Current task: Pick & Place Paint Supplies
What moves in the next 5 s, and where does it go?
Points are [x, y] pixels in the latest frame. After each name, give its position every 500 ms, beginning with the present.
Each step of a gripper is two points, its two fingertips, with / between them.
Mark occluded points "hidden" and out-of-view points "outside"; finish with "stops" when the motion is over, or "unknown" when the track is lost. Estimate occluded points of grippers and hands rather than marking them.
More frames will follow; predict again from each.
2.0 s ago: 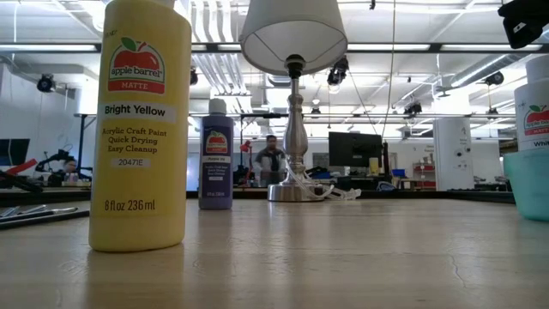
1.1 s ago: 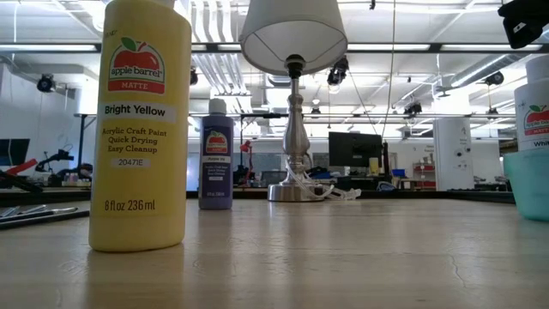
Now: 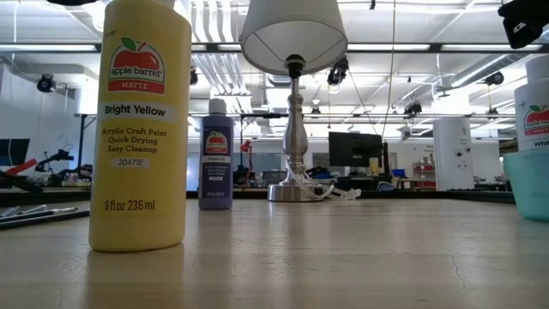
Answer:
left gripper: [120, 36]/[150, 36] [119, 47]/[150, 47] [117, 68]/[149, 68] [112, 99]/[145, 97] [107, 128]/[140, 126] [104, 157]/[135, 154] [102, 180]/[131, 178] [100, 195]/[128, 192] [99, 202]/[126, 199] [98, 208]/[123, 206] [98, 211]/[121, 209]

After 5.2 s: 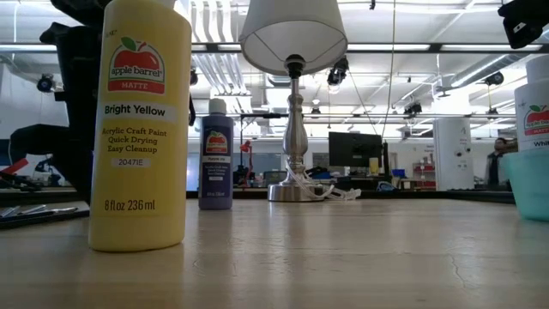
long black paintbrush: [53, 218] [53, 218] [56, 216] [61, 214] hidden hidden [210, 125] [225, 83] [215, 38] [207, 27] [200, 45]
left gripper: [98, 211]/[120, 209] [102, 211]/[112, 209] [109, 210]/[115, 208] [115, 209]/[121, 207] [143, 193]/[148, 191] [189, 160]/[194, 158] [245, 104]/[250, 102] [258, 48]/[263, 45] [246, 9]/[251, 7] outside [207, 15]/[212, 12]

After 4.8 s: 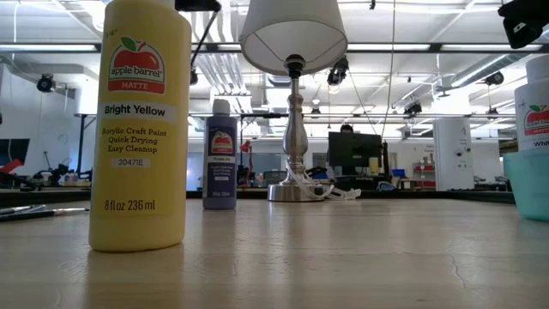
left gripper: [215, 11]/[220, 8] [189, 23]/[194, 20] [163, 34]/[168, 32] [163, 43]/[168, 40] [162, 57]/[167, 54] [158, 82]/[163, 79] [156, 100]/[161, 97] [155, 111]/[160, 108] [149, 115]/[165, 109] [143, 105]/[168, 99] outside

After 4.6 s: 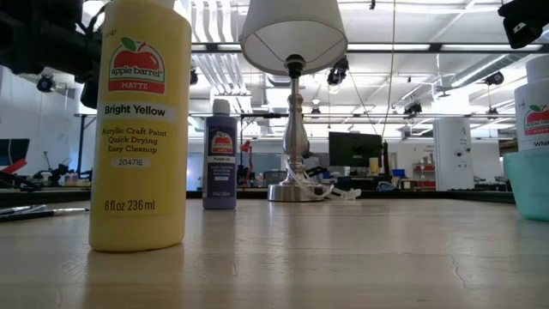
left gripper: [142, 103]/[168, 96] outside outside outside outside outside outside outside [104, 33]/[132, 36] [91, 91]/[118, 94] [79, 141]/[107, 144]

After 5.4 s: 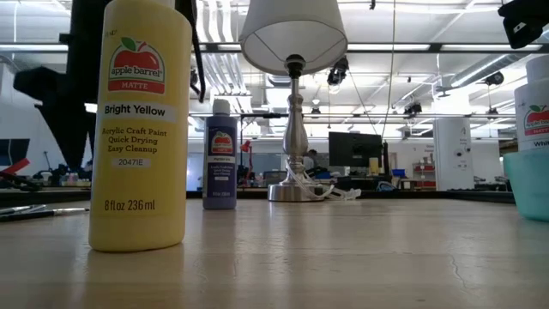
left gripper: [74, 170]/[101, 173] [58, 190]/[85, 197] [65, 207]/[88, 215] [75, 199]/[99, 204] [86, 191]/[110, 193] [96, 184]/[122, 182] [92, 191]/[117, 188] [88, 199]/[112, 194] [77, 208]/[103, 206] [79, 209]/[101, 208] [87, 210]/[97, 209]

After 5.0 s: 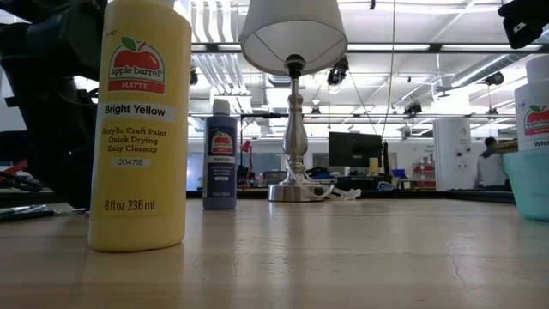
black paintbrush with silver ferrule: [38, 215] [38, 213] [39, 213] [48, 207] [69, 182] hidden hidden hidden hidden hidden hidden
left gripper: [87, 210]/[97, 209] [90, 212]/[96, 210] [91, 212]/[96, 210] [97, 202]/[102, 200] [118, 166]/[123, 164] [143, 124]/[148, 122] [147, 99]/[152, 97] [146, 87]/[151, 85] [145, 95]/[150, 93] [142, 115]/[148, 113] [142, 124]/[151, 122]

